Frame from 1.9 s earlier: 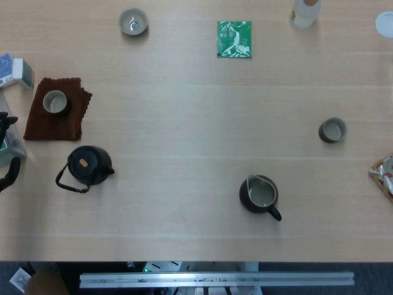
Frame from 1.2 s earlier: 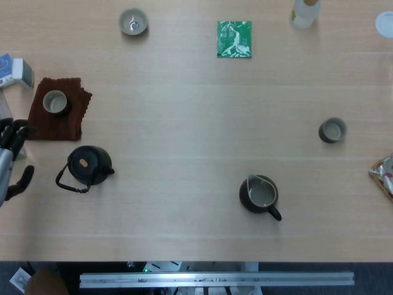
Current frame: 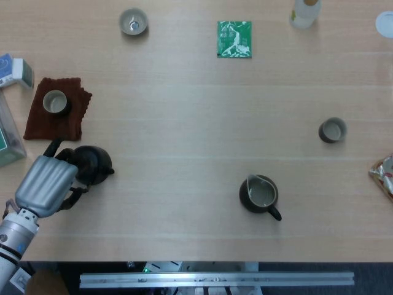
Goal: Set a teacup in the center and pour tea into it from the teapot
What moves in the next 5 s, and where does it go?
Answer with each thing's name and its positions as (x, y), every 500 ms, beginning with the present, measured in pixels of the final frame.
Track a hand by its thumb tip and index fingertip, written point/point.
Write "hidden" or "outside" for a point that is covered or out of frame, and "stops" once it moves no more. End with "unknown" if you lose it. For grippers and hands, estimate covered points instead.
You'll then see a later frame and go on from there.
black teapot: (88, 167) (88, 167) (88, 167) (88, 167) (88, 167) (89, 169) (91, 170) (94, 171) (95, 171) (98, 173) (97, 165)
left hand: (80, 191)/(88, 167) (76, 195)/(88, 172) (77, 200)/(88, 179) (77, 203)/(85, 184) (75, 206)/(83, 187) (82, 204)/(86, 191) (98, 202)/(89, 194) (114, 194)/(91, 192) (117, 183)/(93, 183) (119, 171)/(95, 173) (116, 155)/(93, 158)

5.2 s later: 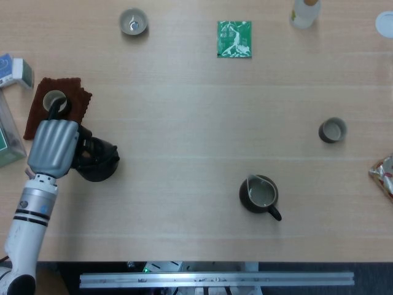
black teapot: (96, 160) (95, 149) (88, 146) (84, 143) (80, 143) (77, 144) (75, 146) (73, 148) stops
small dark teacup: (333, 130) (333, 130) (333, 130) (333, 130) (333, 130) (333, 130) (333, 130) (333, 130) (331, 129) (326, 126) (291, 120)
left hand: (115, 148)/(91, 151) (106, 141)/(87, 143) (98, 136)/(83, 139) (95, 136)/(81, 138) (91, 135)/(77, 136) (87, 136)/(74, 139) (84, 137)/(72, 140) (83, 138)/(70, 141) stops
right hand: outside outside outside outside (386, 146)/(370, 109) (365, 145)/(347, 111) (354, 143)/(334, 112) (344, 142)/(325, 113) (339, 140)/(322, 115) (335, 138)/(319, 115) (302, 130)/(284, 107)

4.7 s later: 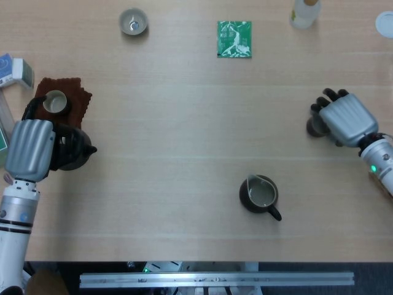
black teapot: (71, 148) (72, 148) (74, 149) (74, 151) (75, 152) (74, 153) (72, 153) (72, 153) (75, 150) (86, 143) (89, 134)
small dark teacup: (320, 125) (271, 116) (235, 119) (204, 120) (188, 125) (175, 129) (171, 131) (167, 131) stops
left hand: (79, 138)/(66, 142) (81, 139)/(68, 143) (84, 141)/(71, 146) (84, 143)/(71, 147) (85, 144)/(72, 149) (84, 145)/(72, 150) (81, 146)/(68, 151) (81, 146)/(69, 151) (86, 142)/(73, 147) (98, 134)/(87, 139) (103, 124)/(92, 129)
right hand: (330, 136)/(314, 113) (283, 126)/(265, 103) (246, 128)/(226, 106) (216, 130)/(194, 109) (198, 134)/(177, 116) (184, 139)/(162, 122) (179, 140)/(157, 123) (177, 139)/(150, 117) (198, 120)/(168, 89) (281, 95)/(254, 57) (354, 103)/(334, 58)

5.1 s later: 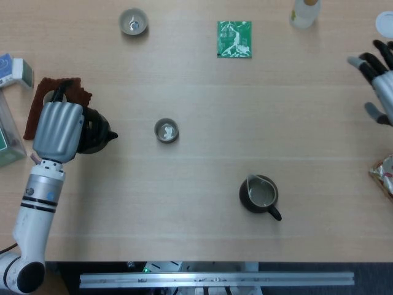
black teapot: (90, 132) (93, 126) (101, 125) (120, 122) (126, 119) (128, 117) stops
left hand: (104, 122)/(93, 127) (109, 117)/(98, 122) (119, 117)/(108, 122) (141, 116)/(131, 120) (149, 114)/(139, 119) (152, 113)/(142, 118) (156, 116)/(145, 120) (159, 117)/(147, 121) (161, 117)/(148, 122) (160, 117)/(147, 121) (157, 116)/(145, 120)
right hand: (368, 106)/(349, 60) (391, 122)/(378, 75) (392, 134)/(385, 88) (392, 138)/(388, 91) (392, 141)/(391, 93) outside outside outside outside outside outside

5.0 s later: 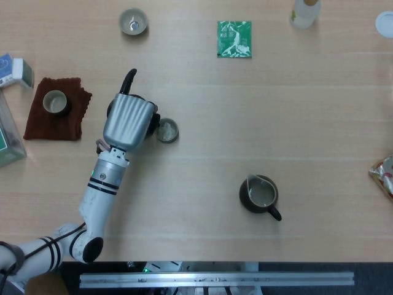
black teapot: (130, 116) (133, 118) (119, 117) (107, 138) (102, 148) stops
left hand: (157, 116)/(145, 120) (155, 113)/(144, 118) (137, 110)/(126, 114) (120, 129)/(110, 133) (113, 139)/(102, 143) (109, 143)/(99, 147) (108, 144)/(100, 144) (107, 144)/(101, 140) (105, 146)/(108, 132) (106, 150)/(114, 123) (84, 145)/(88, 114)

